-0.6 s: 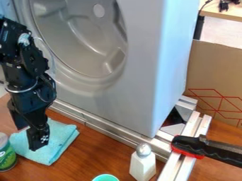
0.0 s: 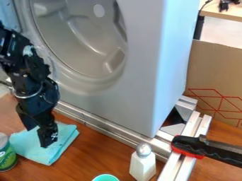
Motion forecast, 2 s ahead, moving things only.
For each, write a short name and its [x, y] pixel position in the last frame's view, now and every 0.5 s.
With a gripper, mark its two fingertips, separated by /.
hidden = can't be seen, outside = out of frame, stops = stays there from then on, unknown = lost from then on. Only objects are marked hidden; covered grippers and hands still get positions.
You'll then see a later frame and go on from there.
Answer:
turquoise folded cloth: [44, 141] [43, 140] [40, 134] [37, 127] [29, 121]
black robot gripper: [44, 146]/[30, 129] [53, 147]/[37, 136] [50, 141]/[34, 131] [47, 135]/[31, 125] [39, 129]/[23, 118]

